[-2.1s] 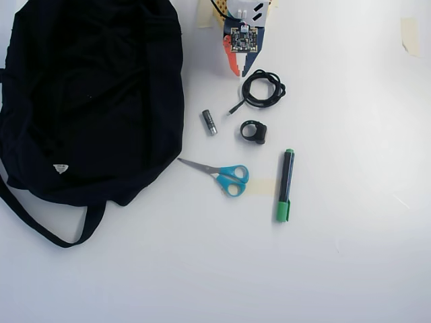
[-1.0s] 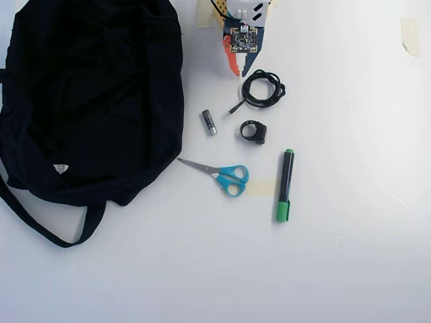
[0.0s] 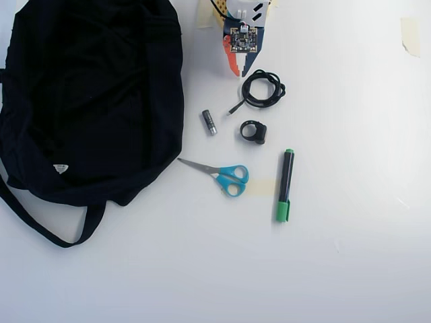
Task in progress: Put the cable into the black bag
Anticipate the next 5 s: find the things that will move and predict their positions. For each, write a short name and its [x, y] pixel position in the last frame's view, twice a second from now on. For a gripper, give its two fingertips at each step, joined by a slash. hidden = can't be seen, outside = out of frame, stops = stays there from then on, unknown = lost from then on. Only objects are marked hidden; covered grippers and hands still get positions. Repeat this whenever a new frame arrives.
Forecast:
gripper: [244, 78]/[244, 78] [244, 85]/[244, 85] [252, 115]/[252, 115] [264, 164]/[263, 164] [265, 192]/[264, 192] [263, 192]/[263, 192] [266, 156]/[266, 156] [278, 94]/[278, 94] [279, 81]/[279, 81] [276, 77]/[276, 77] [272, 78]/[272, 78]

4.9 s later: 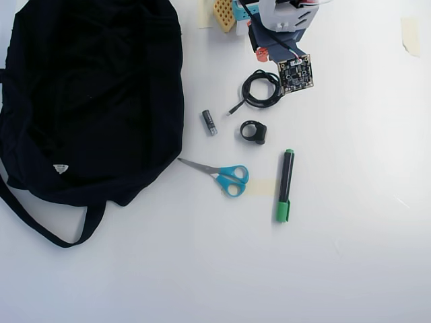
coiled black cable: [261, 90] [261, 90] [261, 90] [261, 90] [261, 90] [261, 90] [274, 91] [280, 94] [295, 87] [239, 81] [164, 75]
gripper: [272, 74]/[272, 74] [270, 87]/[269, 88] [267, 88]/[257, 99] [268, 94]/[255, 106] [266, 96]/[250, 111] [265, 101]/[250, 116] [266, 101]/[264, 103] [270, 102]/[269, 103] [284, 103]/[283, 104] [260, 110]/[259, 111] [192, 107]/[190, 107]

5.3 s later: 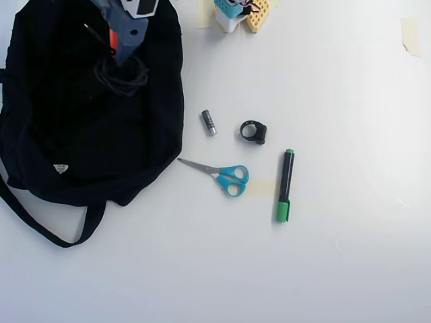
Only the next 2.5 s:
coiled black cable: [119, 72] [110, 75] stops
gripper: [122, 76]/[121, 76] [119, 84]/[84, 61] [247, 78]/[247, 78] [276, 64]/[276, 64] [260, 83]/[260, 83] [248, 80]/[248, 80]

